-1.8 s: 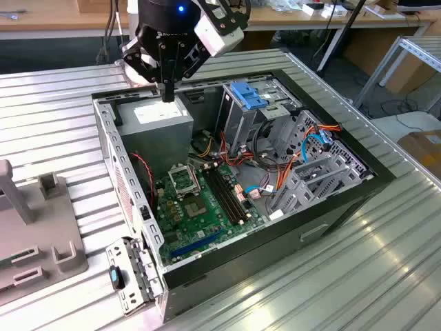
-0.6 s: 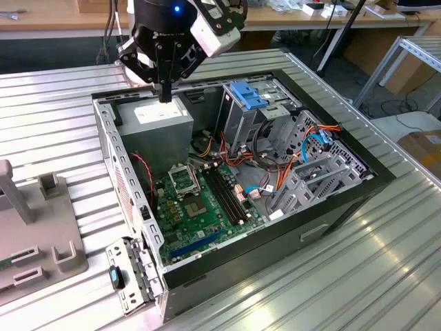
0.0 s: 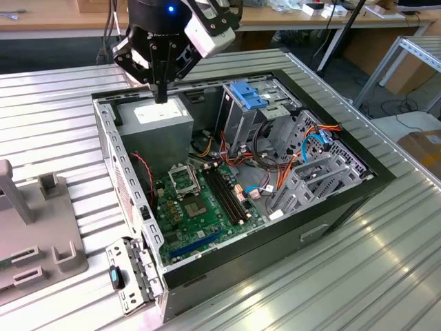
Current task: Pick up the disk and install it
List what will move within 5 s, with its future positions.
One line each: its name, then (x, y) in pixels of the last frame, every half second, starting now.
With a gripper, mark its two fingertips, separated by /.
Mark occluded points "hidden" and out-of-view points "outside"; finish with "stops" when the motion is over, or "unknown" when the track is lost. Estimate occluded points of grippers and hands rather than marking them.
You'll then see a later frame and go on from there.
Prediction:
gripper: (160, 100)/(160, 100) (157, 100)/(157, 100) (151, 101)/(151, 101) (147, 102)/(147, 102) (146, 102)/(146, 102) (145, 103)/(145, 103) (141, 103)/(140, 103) (137, 104)/(136, 104) (134, 104)/(134, 104) (129, 105)/(129, 105) (127, 106)/(127, 106)

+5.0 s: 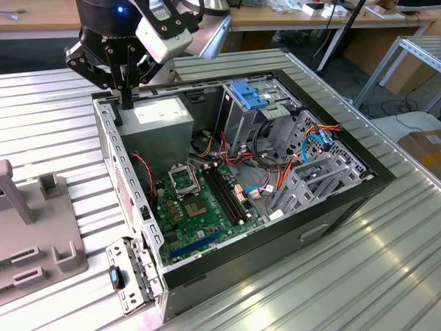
gripper: (127, 106)/(127, 106) (124, 106)/(124, 106) (123, 106)/(122, 106) (121, 107)/(121, 107) (115, 108)/(115, 108) (110, 109)/(110, 109) (106, 109)/(106, 109) (103, 110)/(103, 110) (99, 111)/(98, 111) (96, 111)/(95, 111) (89, 112)/(88, 112)

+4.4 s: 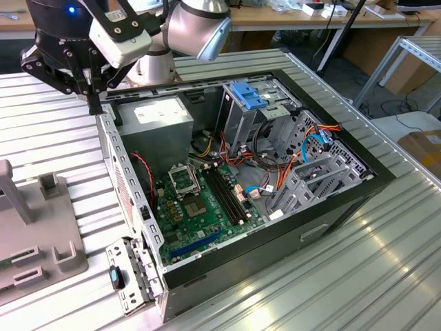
gripper: (97, 111)/(96, 111) (90, 112)/(90, 112) (82, 113)/(81, 114) (73, 115)/(73, 115) (53, 118)/(53, 119) (37, 121)/(37, 121) (28, 123)/(27, 123) (17, 125)/(16, 125) (10, 126)/(10, 126) (9, 126)/(9, 126) outside

